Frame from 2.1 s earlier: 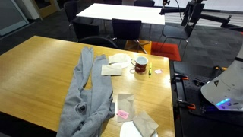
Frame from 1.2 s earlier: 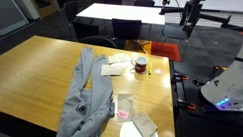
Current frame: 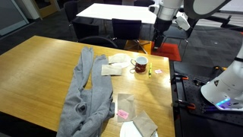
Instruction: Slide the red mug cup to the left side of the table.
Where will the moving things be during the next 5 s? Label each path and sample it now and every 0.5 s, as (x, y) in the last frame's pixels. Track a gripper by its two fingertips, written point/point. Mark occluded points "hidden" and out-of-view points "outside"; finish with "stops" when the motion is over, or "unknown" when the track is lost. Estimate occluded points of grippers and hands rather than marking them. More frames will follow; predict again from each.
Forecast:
gripper: (153, 41)/(154, 50) (150, 46)/(150, 55) (150, 49)/(149, 59) (150, 55)/(149, 65) (147, 56)/(148, 66) (146, 56)/(147, 66) (145, 59)/(146, 69) (144, 59)/(145, 69) (141, 60)/(142, 70) (141, 63)/(141, 71) (141, 67)/(141, 69)

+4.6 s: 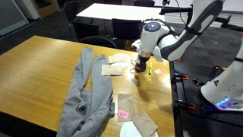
red mug: (141, 65) (140, 66) (139, 68) (139, 75) (139, 84) (139, 90) (140, 95) stops
gripper: (140, 64)/(141, 70) (141, 67)/(141, 69) (140, 69)/(140, 70) (141, 77)/(141, 78) (142, 89)/(143, 90) (142, 97)/(142, 99) (142, 99)/(143, 100) (143, 100)/(144, 102) (142, 99)/(145, 104) (140, 92)/(148, 105) (142, 83)/(149, 97)

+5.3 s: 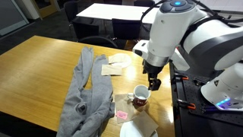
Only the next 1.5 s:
gripper: (144, 74)/(149, 89) (151, 63)/(153, 77) (155, 54)/(155, 67) (156, 52)/(157, 65)

